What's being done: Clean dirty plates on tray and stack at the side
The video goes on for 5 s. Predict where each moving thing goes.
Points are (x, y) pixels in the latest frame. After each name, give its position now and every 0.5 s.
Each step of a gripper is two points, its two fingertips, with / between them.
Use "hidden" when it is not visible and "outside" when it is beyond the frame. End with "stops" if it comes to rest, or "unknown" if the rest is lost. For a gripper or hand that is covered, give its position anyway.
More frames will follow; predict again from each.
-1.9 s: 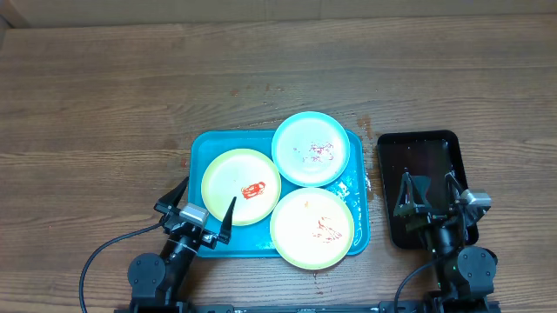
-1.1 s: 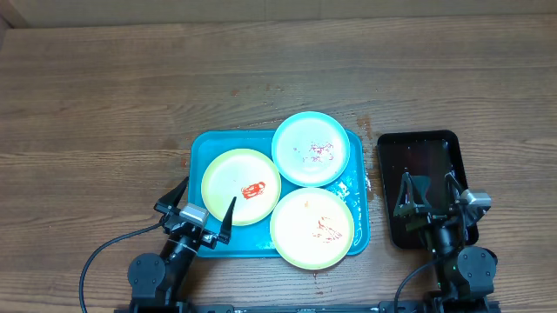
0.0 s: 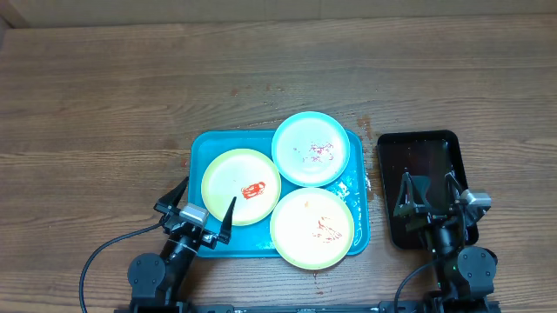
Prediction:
robot's left gripper: (189, 179)/(233, 198) (189, 179)/(233, 198) (189, 179)/(233, 198) (189, 179)/(233, 198) (189, 179)/(233, 198) (188, 179)/(232, 197) (184, 179)/(228, 193) (185, 143)/(227, 146) (202, 158)/(239, 151) (187, 177)/(216, 175) (211, 184)/(247, 189)
robot's right gripper: (406, 175)/(447, 176) (406, 175)/(447, 176) (401, 178)/(441, 178) (405, 175)/(449, 178) (387, 170)/(430, 180) (361, 192)/(398, 211) (360, 191)/(397, 207) (359, 187)/(395, 204) (363, 184)/(400, 198) (373, 175)/(413, 190) (378, 191)/(417, 211)

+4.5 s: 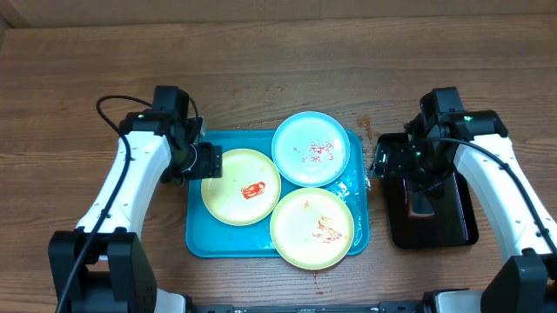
robot's left gripper: (187, 176)/(218, 173) (211, 184)/(247, 189) (200, 182)/(242, 180) (204, 179)/(245, 177) (205, 178)/(245, 176) (205, 177)/(246, 176) (206, 177)/(245, 176) (211, 181)/(222, 181) (194, 175)/(208, 172) (200, 196)/(217, 193) (204, 192)/(205, 192)
robot's right gripper: (371, 175)/(411, 190) (378, 189)/(417, 208) (392, 179)/(426, 199) (424, 189)/(448, 205) (412, 194)/(427, 203) (410, 186)/(419, 191) (411, 198)/(411, 198) (414, 192)/(414, 192) stops

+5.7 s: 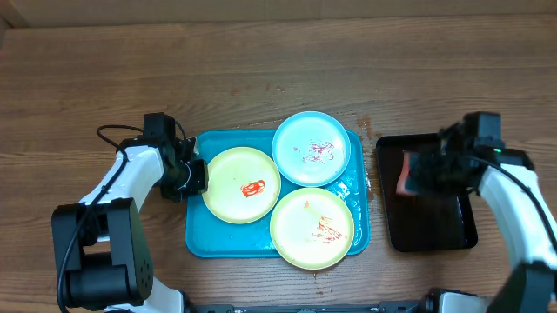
light blue plate: (311, 149) (311, 149) (313, 148) (315, 147) (317, 147) (317, 147) (318, 147) (319, 147) (321, 147) stops
pink and green sponge: (409, 173) (348, 169) (267, 177) (257, 194) (249, 196) (237, 194) (239, 184) (263, 174) (265, 185) (240, 190) (243, 168)
robot's right gripper: (413, 173)/(413, 173) (356, 165)/(357, 165) (264, 174)/(264, 174) (259, 201)/(259, 201) (255, 175)/(255, 175) (237, 185)/(237, 185) (241, 185)/(241, 185) (275, 173)/(275, 173) (276, 179)/(276, 179) (232, 192)/(233, 192) (255, 163)/(255, 163)

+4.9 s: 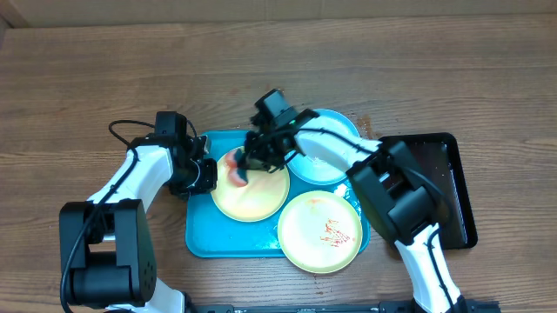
light blue plate: (323, 146) (332, 153) (336, 160) stops
pink and green sponge: (237, 169) (268, 165) (272, 182) (248, 196) (242, 180) (267, 167) (274, 168) (263, 165) (245, 167) (245, 173) (273, 170)
robot's right gripper: (246, 166)/(246, 166) (275, 165)/(275, 165) (278, 182)/(278, 182) (246, 196)/(246, 196) (245, 178)/(245, 178) (274, 158)/(274, 158) (279, 169)/(279, 169) (265, 155)/(265, 155) (235, 168)/(235, 168) (243, 164)/(243, 164) (280, 161)/(280, 161)

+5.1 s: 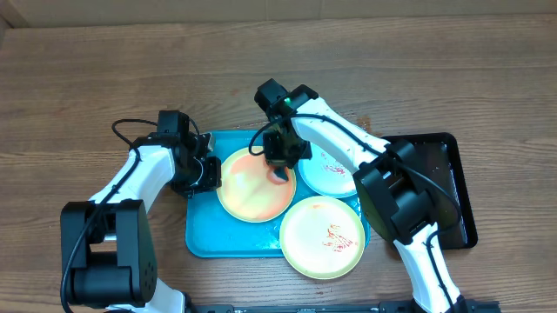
yellow plate with red blob: (256, 184) (255, 186) (254, 182) (255, 182) (254, 184) (254, 183) (254, 182) (253, 181) (253, 179) (251, 172) (247, 161)
pink and green sponge: (278, 170) (254, 193) (253, 181) (273, 173) (272, 181) (279, 170) (303, 148) (326, 126) (381, 125) (411, 154) (411, 193)
robot's right gripper: (285, 166)/(285, 166) (264, 189)/(264, 189) (251, 181)/(251, 181) (280, 165)/(280, 165) (286, 181)/(286, 181) (248, 193)/(248, 193) (260, 170)/(260, 170) (309, 124)/(309, 124) (395, 103)/(395, 103) (432, 150)/(432, 150) (419, 214)/(419, 214)

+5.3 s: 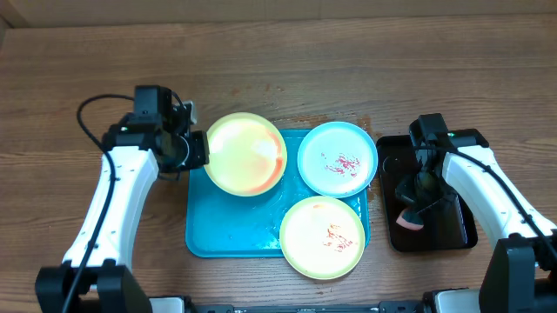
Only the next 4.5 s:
yellow plate with red blob: (245, 154) (230, 173) (217, 179) (216, 143) (226, 130) (225, 130) (226, 130) (250, 145) (203, 129) (123, 163)
pink and green sponge: (411, 217) (410, 215) (409, 213) (406, 211) (404, 209) (404, 209) (404, 209) (401, 209) (398, 211) (398, 216)
robot's left gripper: (204, 157)/(204, 157) (191, 161)/(191, 161) (175, 175)/(175, 175) (176, 136)/(176, 137) (207, 119)/(207, 119) (207, 117)/(208, 117) (209, 117)/(209, 118) (229, 139)/(229, 139) (159, 127)/(159, 127) (91, 197)/(91, 197)
robot's right gripper: (417, 210)/(417, 210) (415, 207)/(415, 207) (413, 207)/(413, 207) (410, 203)/(410, 203) (408, 201)/(409, 201) (408, 201)/(408, 201) (408, 201)/(408, 201) (407, 201)/(407, 201) (401, 203)/(401, 203) (401, 208)/(401, 208)

